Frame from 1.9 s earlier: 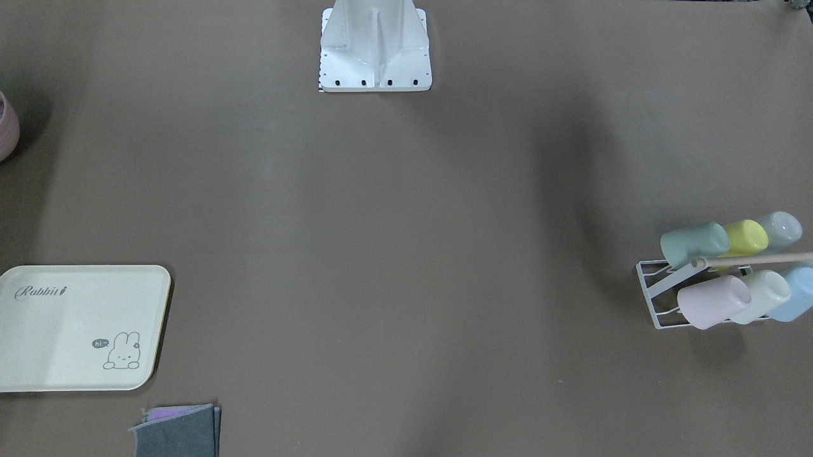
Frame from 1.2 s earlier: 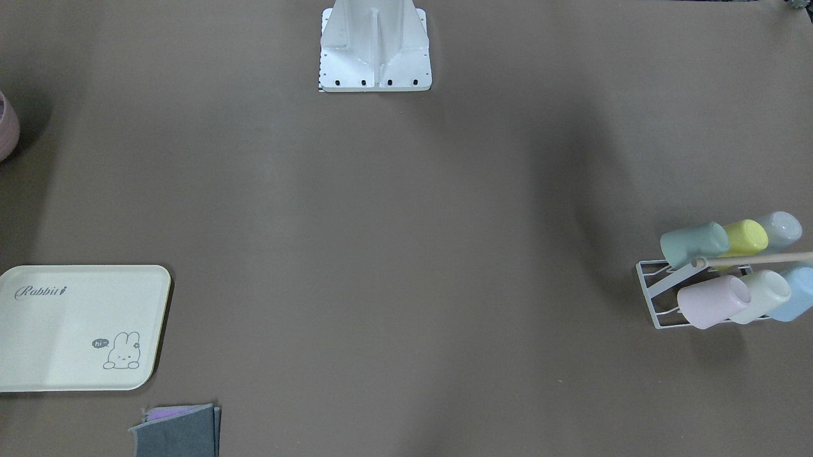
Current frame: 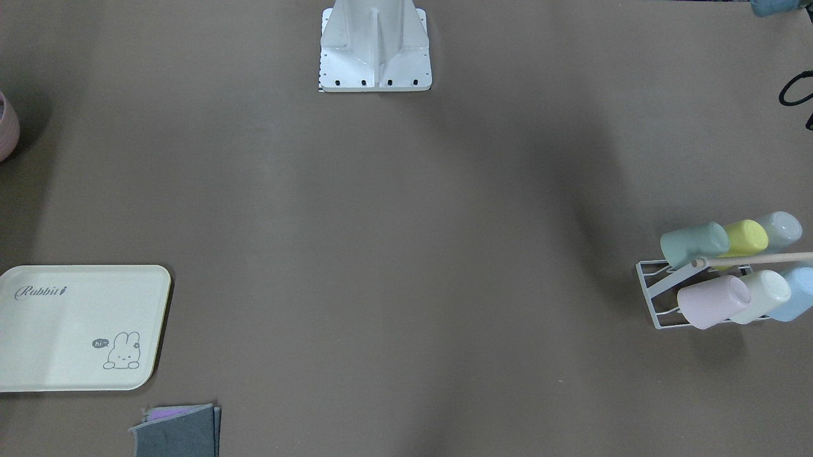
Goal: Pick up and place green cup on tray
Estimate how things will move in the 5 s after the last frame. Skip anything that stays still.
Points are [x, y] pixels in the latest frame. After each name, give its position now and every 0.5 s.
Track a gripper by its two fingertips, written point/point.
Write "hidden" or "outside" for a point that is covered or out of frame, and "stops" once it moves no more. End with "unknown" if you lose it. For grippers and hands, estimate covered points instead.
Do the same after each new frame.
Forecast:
robot's left gripper: outside outside/[791, 186] [736, 222]/[737, 196] [705, 210]/[714, 189] [696, 214]/[707, 194] [685, 228]/[698, 209] [674, 243]/[688, 224] [673, 256]/[687, 239] [667, 262]/[681, 244] [669, 262]/[683, 245] [675, 265]/[689, 248]
robot's right gripper: outside outside outside [3, 298]/outside [13, 302]/outside [11, 304]/outside [8, 304]/outside [3, 305]/outside outside outside outside

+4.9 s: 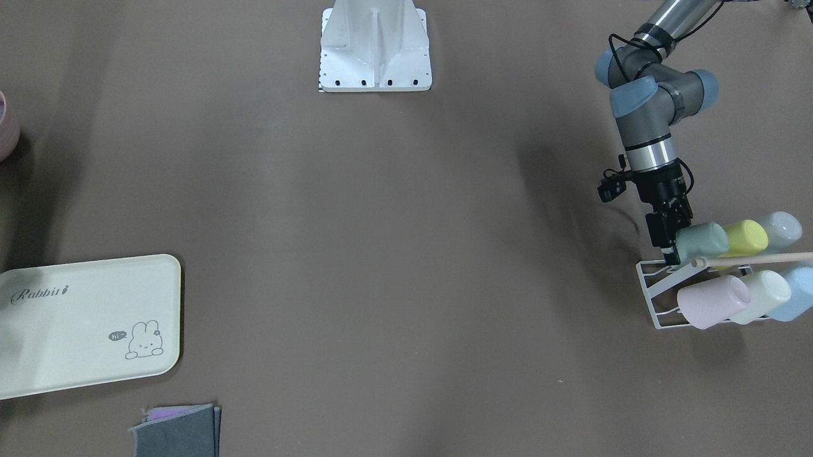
green cup: [694, 244] [694, 244] [695, 244] [698, 241] [709, 235] [729, 223] [750, 212] [712, 218] [671, 225] [595, 235] [509, 242]
white rabbit tray: [85, 326] [99, 318] [113, 310] [177, 298] [290, 282] [329, 267] [368, 252] [373, 249] stops
robot's left gripper: [674, 264]/[688, 247] [675, 266]/[688, 250] [673, 268]/[685, 255] [672, 263]/[686, 252] [685, 254]/[700, 243] [701, 243]/[718, 232] [721, 236]/[736, 226] [705, 233]/[717, 227] [659, 236]/[658, 232] [569, 258]/[559, 249] [493, 254]/[475, 239]
robot's right gripper: outside outside outside [93, 280]/[90, 280] [226, 264]/[224, 265] [276, 249]/[274, 249] [292, 240]/[290, 240] [301, 236]/[299, 237] [303, 235]/[301, 235] [304, 234]/[301, 235] [305, 238]/[281, 241]

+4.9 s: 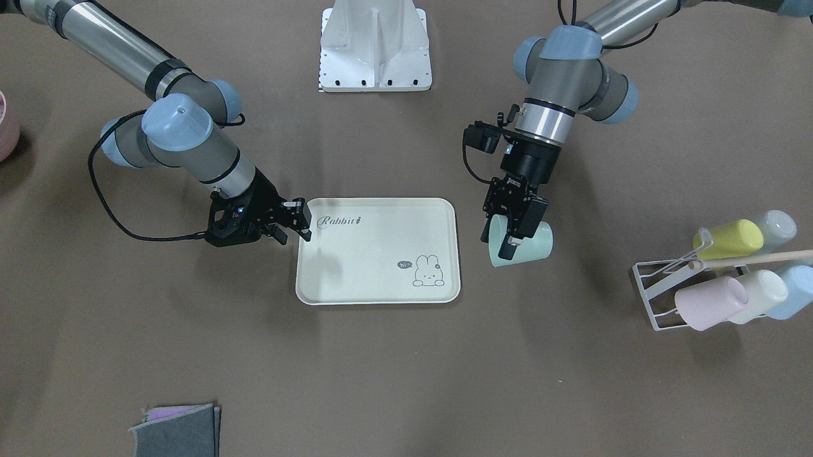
green cup: [521, 244] [467, 235] [413, 227] [385, 223] [368, 220] [370, 231] [373, 242] [373, 242] [372, 242] [372, 245] [371, 249]
robot's left gripper: [505, 257]/[489, 243] [453, 253]/[433, 236] [409, 247]/[385, 228] [379, 234]/[353, 212] [372, 237]/[345, 216] [377, 250]/[350, 232] [381, 258]/[353, 241] stops
robot's right gripper: [308, 235]/[289, 238] [256, 259]/[213, 264] [138, 276]/[82, 287] [46, 260]/outside outside outside outside outside outside stops

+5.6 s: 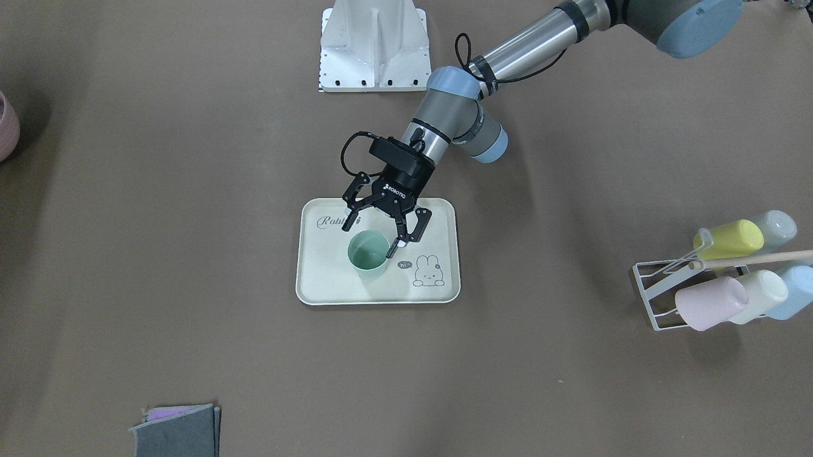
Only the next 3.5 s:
robot's left gripper: [385, 255]/[346, 231] [426, 242]/[378, 215] [628, 247]/[563, 223] outside/[762, 219] outside outside outside outside

